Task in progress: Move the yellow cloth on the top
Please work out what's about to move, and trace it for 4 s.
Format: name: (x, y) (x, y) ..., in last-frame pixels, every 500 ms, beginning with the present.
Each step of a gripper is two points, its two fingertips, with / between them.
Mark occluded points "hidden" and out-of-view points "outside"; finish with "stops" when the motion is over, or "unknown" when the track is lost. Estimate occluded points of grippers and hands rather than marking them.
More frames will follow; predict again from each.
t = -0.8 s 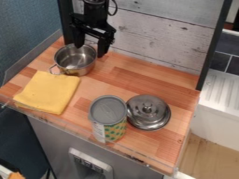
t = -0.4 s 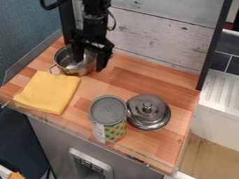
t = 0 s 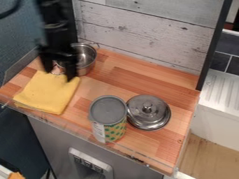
yellow cloth: (48, 92) (48, 92) (48, 92) (48, 93) (59, 95) (85, 93) (107, 86) (125, 79) (136, 74)
steel pot: (75, 59) (75, 59) (75, 59) (75, 59) (75, 59) (80, 58) (83, 56) (84, 54) (85, 53)
black robot gripper: (49, 72)/(69, 81) (40, 76)/(62, 84) (32, 80)/(54, 87) (33, 91)/(55, 97) (45, 96)/(67, 102) (73, 94)/(94, 100) (94, 86)/(116, 93) (112, 78)/(134, 85) (123, 73)/(144, 80)

